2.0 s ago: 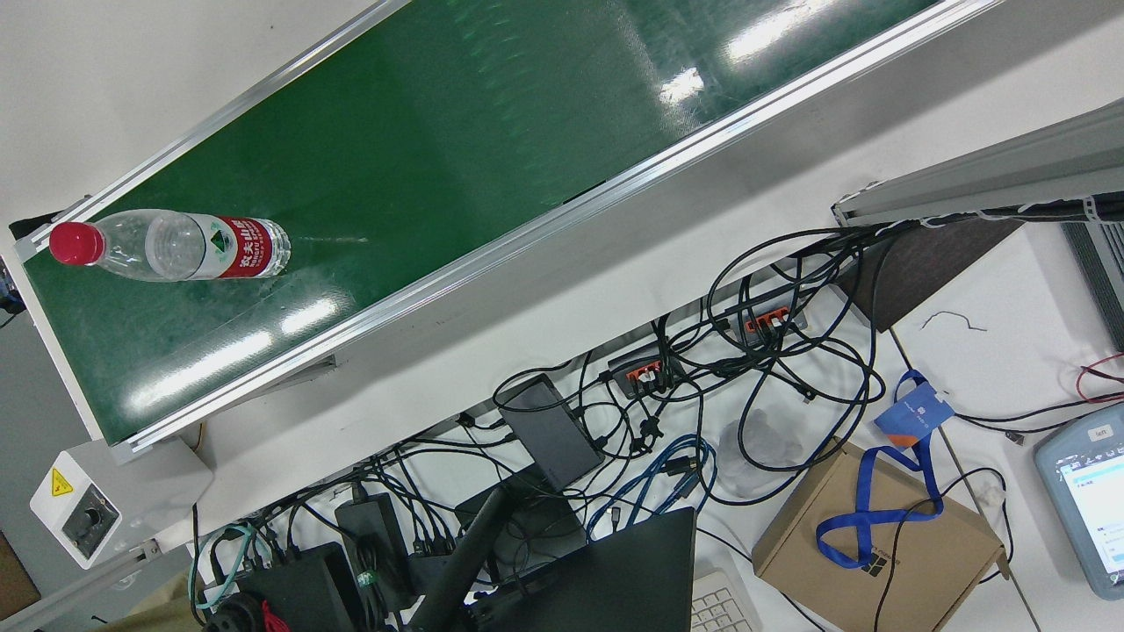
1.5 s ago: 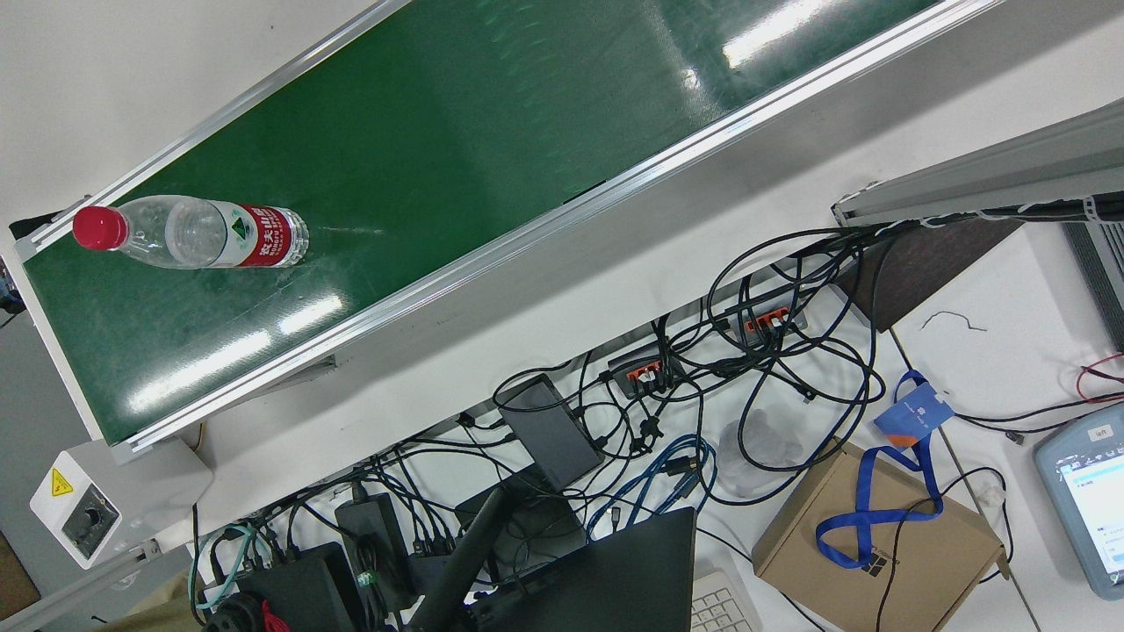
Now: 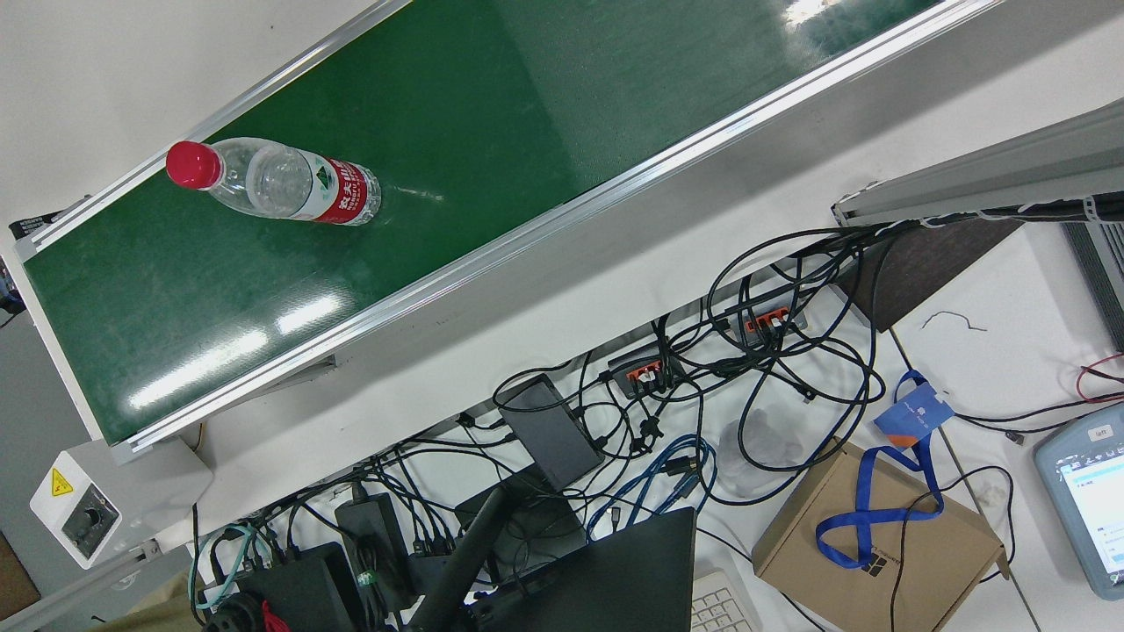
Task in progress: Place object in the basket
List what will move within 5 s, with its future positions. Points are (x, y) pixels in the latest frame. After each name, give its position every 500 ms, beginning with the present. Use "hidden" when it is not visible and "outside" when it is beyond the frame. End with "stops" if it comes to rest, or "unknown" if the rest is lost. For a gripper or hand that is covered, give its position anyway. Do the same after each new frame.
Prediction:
clear water bottle with red cap: (283, 183) (311, 166) (343, 146) (377, 125) (412, 104) (450, 84) (488, 64) (526, 43) (568, 22) (610, 1) (648, 0)

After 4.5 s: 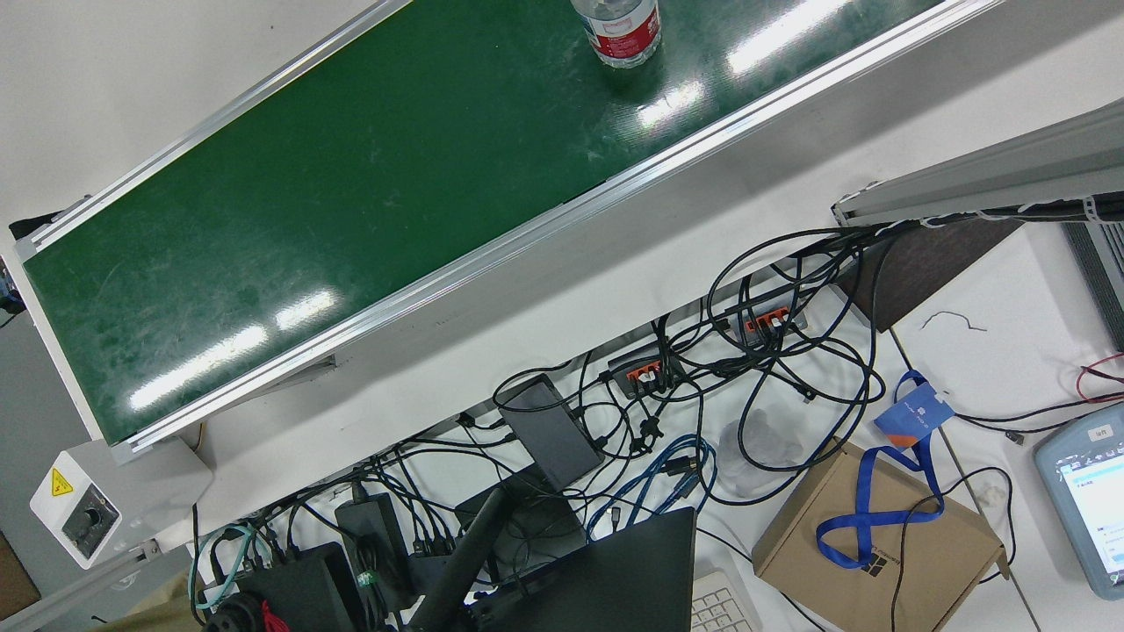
clear water bottle with red cap: (613, 0) (650, 0) (688, 0) (722, 0) (739, 0) hidden hidden hidden hidden hidden hidden

